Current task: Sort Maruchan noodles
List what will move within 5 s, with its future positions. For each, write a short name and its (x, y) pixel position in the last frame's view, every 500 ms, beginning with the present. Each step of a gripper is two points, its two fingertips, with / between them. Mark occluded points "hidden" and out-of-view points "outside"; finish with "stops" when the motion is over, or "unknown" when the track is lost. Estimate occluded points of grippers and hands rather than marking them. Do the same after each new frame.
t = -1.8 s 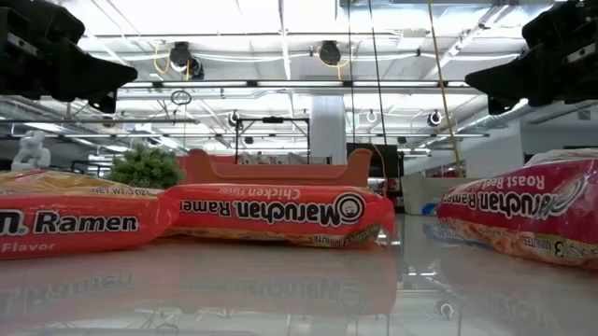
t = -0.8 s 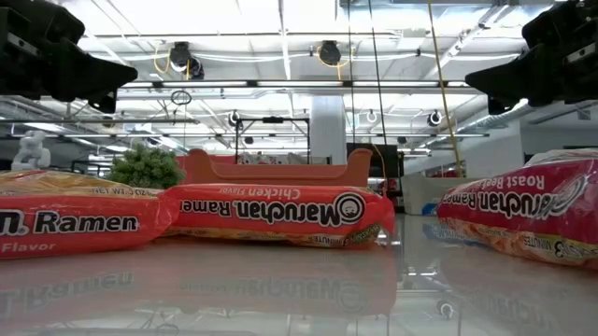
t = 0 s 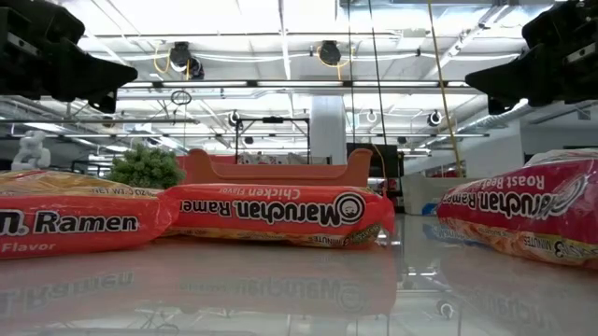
robot's left gripper: (135, 74)/(134, 74) (135, 74)/(134, 73) (135, 73)/(135, 73) (140, 62)/(140, 62) outside outside outside outside outside (213, 65)/(213, 65) (237, 143)/(237, 143)
robot's right gripper: (469, 97)/(469, 97) (469, 97)/(469, 97) (469, 97)/(469, 97) (469, 97)/(469, 97) (469, 97)/(469, 97) (469, 97)/(469, 97) (459, 91)/(459, 91) (443, 42)/(443, 42) (409, 8)/(409, 8) (391, 58)/(391, 58) (376, 89)/(376, 89)

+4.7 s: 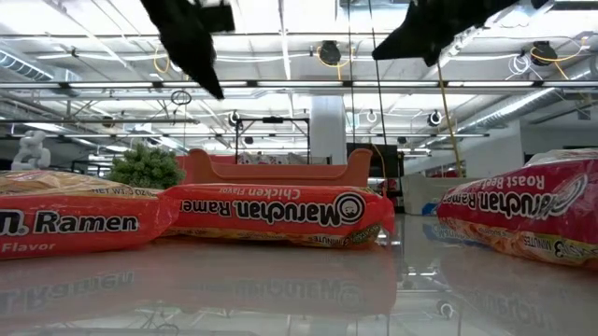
red and yellow Maruchan ramen packet: hidden hidden hidden hidden hidden hidden hidden (302, 146) (303, 116) (305, 97) (310, 91)
robot's left gripper: (224, 104)/(224, 104) (243, 162)/(243, 162) (232, 182)/(234, 183) (242, 194)/(245, 196) (250, 210)/(253, 214) (260, 207)/(260, 208) (267, 182)/(267, 182) (284, 134)/(284, 134) (290, 93)/(290, 93) (293, 79)/(293, 79) (299, 73)/(299, 73)
robot's right gripper: (373, 56)/(373, 56) (377, 99)/(377, 99) (371, 99)/(371, 99) (370, 98)/(370, 98) (372, 102)/(372, 102) (374, 106)/(374, 106) (374, 106)/(374, 106) (367, 141)/(370, 143) (348, 118)/(356, 129) (344, 87)/(350, 107) (326, 83)/(333, 105)

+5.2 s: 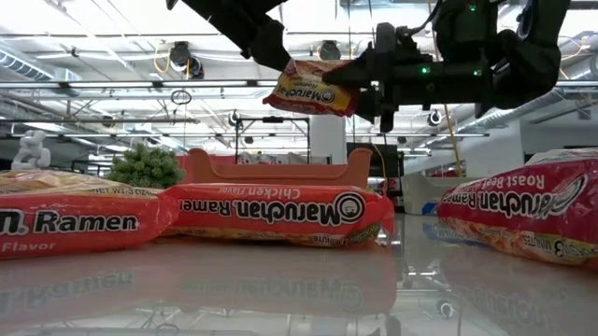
red and yellow Maruchan ramen packet: (313, 88) (318, 91) (325, 94) (347, 93) (379, 88) (400, 89) (418, 107) (427, 133) (435, 147) (443, 156) (449, 169)
robot's left gripper: (300, 71)/(300, 71) (301, 69)/(301, 69) (286, 84)/(291, 86) (269, 100)/(275, 103) (266, 102)/(272, 103) stops
robot's right gripper: (324, 79)/(330, 99) (325, 82)/(328, 93) (328, 80)/(332, 90) (348, 82)/(353, 88) (379, 72)/(384, 77) (396, 76)/(402, 82) (413, 97)/(420, 101) (423, 133)/(431, 134) (427, 138)/(436, 139) (429, 150)/(439, 152) (437, 160)/(451, 161)

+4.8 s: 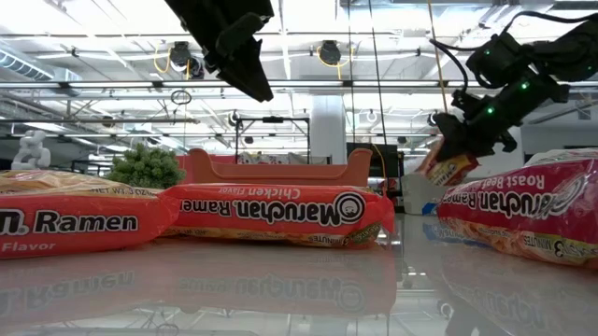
red and yellow Maruchan ramen packet: (448, 161) (451, 181) (454, 185) (454, 190) hidden hidden hidden hidden hidden hidden hidden
robot's left gripper: (264, 100)/(271, 99) (265, 99)/(272, 98) (265, 99)/(272, 98) (264, 100)/(271, 99) (265, 99)/(271, 99) (275, 92)/(282, 90) (274, 93)/(280, 91) (267, 99)/(272, 98) (220, 128)/(222, 131) (237, 122)/(242, 124) (238, 121)/(242, 124)
robot's right gripper: (436, 159)/(449, 161) (442, 160)/(459, 159) (449, 159)/(465, 156) (423, 140)/(437, 143) (445, 165)/(459, 166) (462, 184)/(470, 184) (463, 183)/(468, 182) (433, 173)/(437, 174) (406, 151)/(409, 154) (404, 129)/(406, 132) (386, 148)/(388, 149)

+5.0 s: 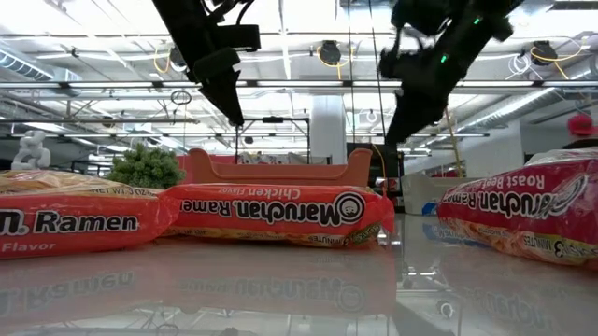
blue and yellow Maruchan soy sauce ramen packet: (454, 206) (454, 206) hidden hidden hidden hidden (334, 93) (339, 91) (348, 87) (351, 90) (352, 91)
robot's left gripper: (238, 121)/(242, 124) (255, 113)/(258, 115) (254, 113)/(258, 115) (254, 112)/(258, 114) (255, 112)/(259, 114) (267, 103)/(273, 103) (289, 79)/(299, 73) (316, 52)/(326, 44) (325, 62)/(344, 54) (344, 87)/(375, 82) (330, 90)/(361, 93)
robot's right gripper: (386, 148)/(388, 149) (400, 198)/(404, 189) (424, 213)/(426, 204) (430, 212)/(429, 208) (413, 203)/(413, 203) (366, 135)/(366, 135) (346, 66)/(346, 66) (347, 34)/(347, 34) (346, 30)/(346, 30) (343, 36)/(343, 36) (342, 38)/(342, 38)

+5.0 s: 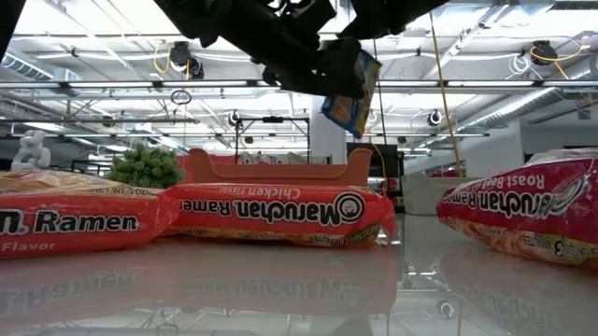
blue and yellow Maruchan soy sauce ramen packet: (352, 91) (333, 94) (328, 97) (326, 98) (316, 92) (294, 86) (278, 91) (277, 108) (280, 135) (283, 163) hidden
robot's left gripper: (330, 90)/(361, 93) (322, 89)/(353, 92) (324, 89)/(354, 92) (330, 90)/(345, 94) (322, 87)/(331, 91) (299, 87)/(302, 88) (281, 104)/(277, 101) (280, 118)/(273, 112) (275, 140)/(267, 135) (284, 141)/(279, 138) (281, 138)/(279, 141)
robot's right gripper: (342, 38)/(342, 38) (338, 37)/(338, 37) (331, 31)/(331, 31) (332, 35)/(332, 35) (334, 34)/(335, 34) (352, 20)/(355, 20) (357, 23)/(361, 23) (359, 30)/(362, 30) stops

